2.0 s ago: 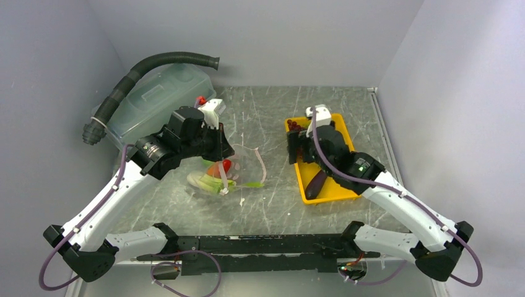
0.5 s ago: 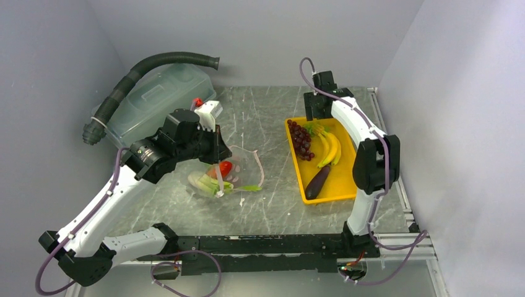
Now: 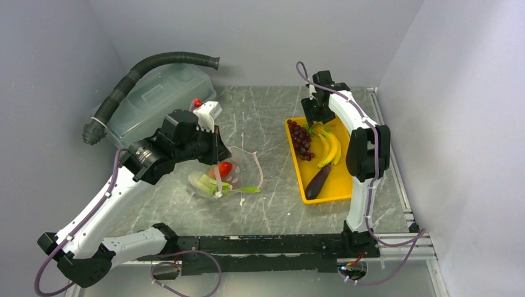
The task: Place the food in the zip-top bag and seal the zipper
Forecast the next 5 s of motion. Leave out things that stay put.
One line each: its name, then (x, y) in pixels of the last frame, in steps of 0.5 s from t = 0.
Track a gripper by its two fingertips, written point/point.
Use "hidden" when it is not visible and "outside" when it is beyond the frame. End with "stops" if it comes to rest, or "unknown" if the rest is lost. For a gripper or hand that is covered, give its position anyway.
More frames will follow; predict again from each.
yellow banana bunch: (330, 147) (329, 148) (322, 152) (326, 139) (313, 138) (290, 141) (265, 146) (249, 146) (240, 147) (228, 154) (221, 161)
purple eggplant: (318, 181) (318, 181) (316, 182) (322, 183) (328, 189) (330, 192) (330, 192) (330, 192) (330, 192) hidden hidden
robot's left gripper: (230, 154)/(230, 154) (229, 155)/(229, 155) (229, 155)/(229, 155) (229, 156)/(229, 156) (229, 153)/(229, 153) (230, 151)/(230, 151) (230, 144)/(230, 144) (229, 140)/(229, 140) stops
robot's right gripper: (310, 127)/(323, 124) (312, 130)/(320, 128) (321, 129)/(322, 129) (330, 110)/(330, 110) (319, 101)/(320, 100) (300, 102)/(301, 102) (268, 109)/(269, 108) (254, 109)/(254, 109) (244, 115)/(245, 114) (239, 124)/(240, 124) (239, 137)/(246, 136)

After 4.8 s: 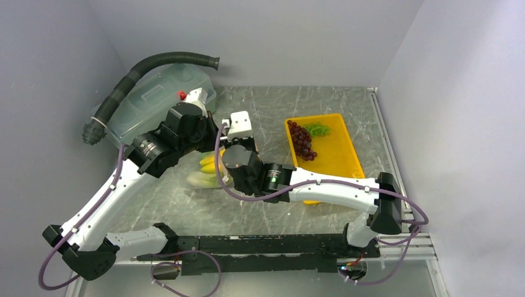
yellow banana bunch: (221, 160) (221, 162) (219, 163) (217, 164) (216, 165) stops
purple eggplant: hidden hidden hidden hidden (330, 192) (330, 192) (329, 191) (329, 191) (328, 190) (328, 185) (334, 163)
robot's right gripper: (238, 130)/(239, 130) (244, 140)/(259, 137) (257, 139)/(274, 136) (294, 138)/(311, 137) (313, 152)/(334, 153) (319, 166)/(338, 173) (322, 173)/(339, 183) (323, 183)/(339, 193) (323, 186)/(335, 194) (327, 182)/(336, 189) (335, 159)/(345, 167)

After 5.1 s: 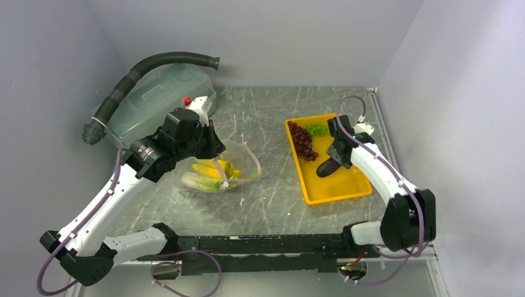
clear zip-top bag: (221, 168) (221, 168) (222, 169) (224, 171) (229, 171) (230, 173) stops
yellow banana bunch: (215, 169) (215, 169) (217, 170) (219, 171) (223, 172) stops
purple eggplant: (335, 161) (325, 133) (298, 130) (267, 134) (248, 147) (243, 149) (246, 163) (248, 169) stops
pale green celery stalk: (212, 182) (212, 182) (213, 183) (215, 185) (220, 185) (222, 187) stops
robot's left gripper: (224, 147)/(224, 147) (225, 147)/(225, 147) (226, 147)/(226, 147) (228, 148)/(228, 148) (232, 149)/(232, 149) (234, 151)/(234, 151) stops
robot's right gripper: (336, 155)/(346, 163) (325, 123)/(335, 129) (288, 119)/(298, 118) (259, 133)/(267, 124) (240, 149)/(245, 136) (234, 151)/(239, 137) (235, 157)/(241, 139) (238, 161)/(246, 135) (242, 155)/(249, 129) (241, 150)/(248, 135) (235, 153)/(241, 142)

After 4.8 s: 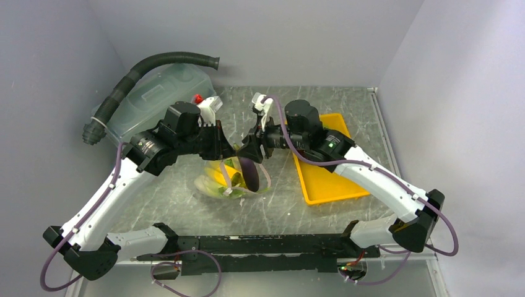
robot's right gripper: (236, 152)/(242, 142) (234, 153)/(238, 145) (237, 150)/(239, 145) (246, 160)/(248, 154) (244, 157)/(246, 151) (252, 160)/(255, 155) (256, 164)/(259, 159) (251, 166)/(254, 162) (253, 163)/(256, 160) (258, 158)/(261, 154) (252, 164)/(255, 160)

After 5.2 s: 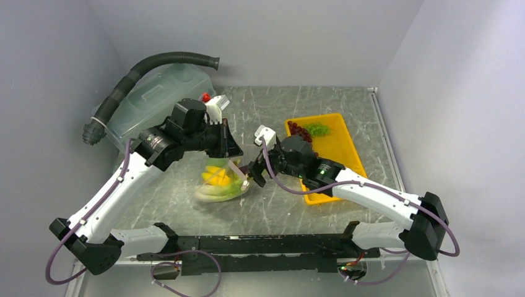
dark red grape bunch: (302, 142) (302, 142) (302, 142) (302, 142) (302, 142) (302, 142) (302, 143) (306, 144) (312, 145) (312, 142) (296, 142)
robot's right gripper: (247, 172)/(261, 152) (249, 165)/(266, 146) (269, 151)/(291, 137) (302, 135)/(327, 131) (303, 136)/(324, 138) (297, 138)/(315, 140) (296, 141)/(309, 143) (306, 143)/(307, 143) (314, 145)/(315, 145) (315, 133)/(316, 133) (295, 133)/(295, 133)

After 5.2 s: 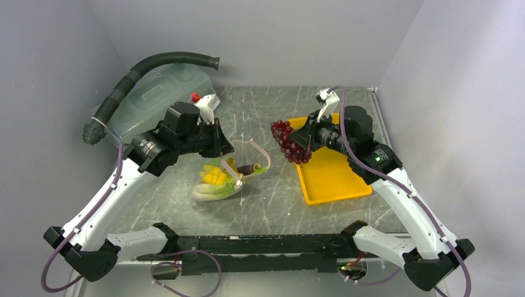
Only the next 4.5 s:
dark red grape bunch: (290, 143) (280, 156) (269, 169) (260, 173) (253, 178) (249, 180) (246, 179) (245, 179) stops
pale green celery stalk: (221, 189) (220, 190) (218, 192) (216, 193) (216, 195) (214, 193) (213, 188) (211, 185) stops
robot's left gripper: (233, 149)/(233, 149) (233, 150)/(233, 150) (234, 154)/(234, 154) (236, 158)/(236, 158) (239, 163)/(239, 163) (240, 163)/(240, 163) (241, 163)/(241, 163) (237, 162)/(237, 162) stops
robot's right gripper: (291, 134)/(292, 134) (283, 149)/(284, 148) (266, 159)/(266, 158) (254, 167)/(254, 167) (246, 172)/(246, 171) (240, 171)/(240, 171) (235, 167)/(240, 166) (240, 162)/(249, 158) (255, 177)/(262, 173) (253, 189)/(257, 186)

